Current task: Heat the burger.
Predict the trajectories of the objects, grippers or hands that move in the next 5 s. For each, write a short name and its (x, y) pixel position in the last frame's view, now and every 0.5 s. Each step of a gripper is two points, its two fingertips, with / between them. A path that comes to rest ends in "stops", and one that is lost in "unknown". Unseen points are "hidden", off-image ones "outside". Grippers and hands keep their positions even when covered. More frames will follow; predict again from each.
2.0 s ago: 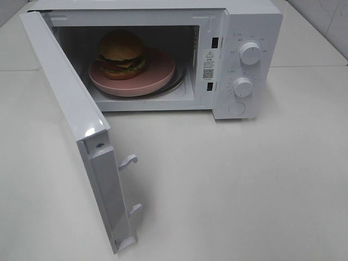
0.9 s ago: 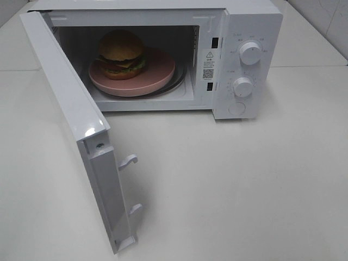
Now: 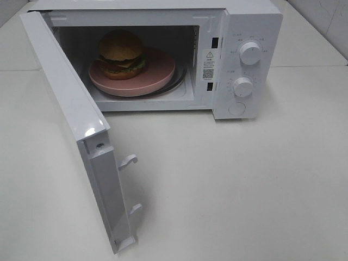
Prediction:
white microwave door: (75, 123) (75, 123) (75, 123) (75, 123) (75, 123) (75, 123) (81, 120) (88, 117) (109, 106) (120, 97) (127, 82)
left gripper: outside outside outside outside outside (30, 73)/(33, 79) (39, 77)/(42, 83) (51, 80)/(53, 86) (64, 85)/(66, 91) (85, 78)/(88, 84) (104, 72)/(107, 76)

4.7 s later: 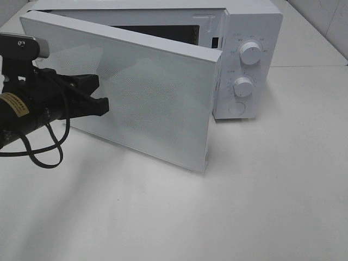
white microwave door: (126, 89) (128, 78) (130, 71) stops
left gripper: (96, 78)/(98, 83) (110, 68)/(113, 72) (122, 61)/(125, 65) (121, 58)/(124, 63) (154, 50)/(157, 54) (167, 48)/(171, 51) (160, 43)/(164, 46) (135, 39)/(140, 42) (103, 37)/(109, 39) (70, 35)/(79, 37) outside

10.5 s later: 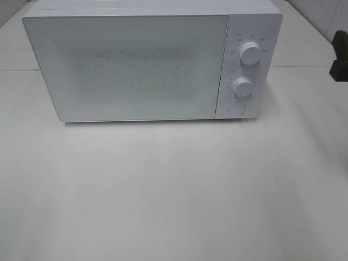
right gripper: (336, 35)/(341, 34) (260, 84)/(265, 83) (247, 86)/(263, 85) (233, 88)/(262, 87) (220, 89)/(260, 89) (221, 88)/(261, 88) (222, 87)/(262, 86) (226, 86)/(258, 87) (230, 84)/(255, 88) (234, 81)/(251, 91) (242, 77)/(243, 95)

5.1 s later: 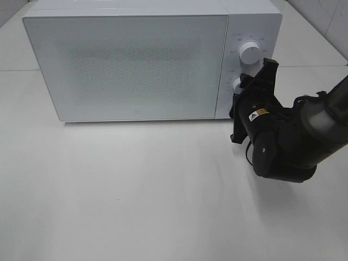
right gripper: (244, 77)/(241, 96) (245, 77)/(240, 96) (245, 77)/(240, 96) (243, 76)/(236, 100) (242, 75)/(231, 103) (246, 73)/(233, 104) (251, 63)/(243, 97) (253, 41)/(262, 79) (247, 52)/(272, 69) (235, 84)/(275, 63) (313, 96)/(333, 84)

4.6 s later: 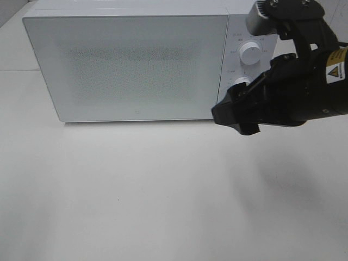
right gripper: (233, 91)/(276, 62) (333, 98)/(347, 90) outside outside outside outside outside outside outside outside outside

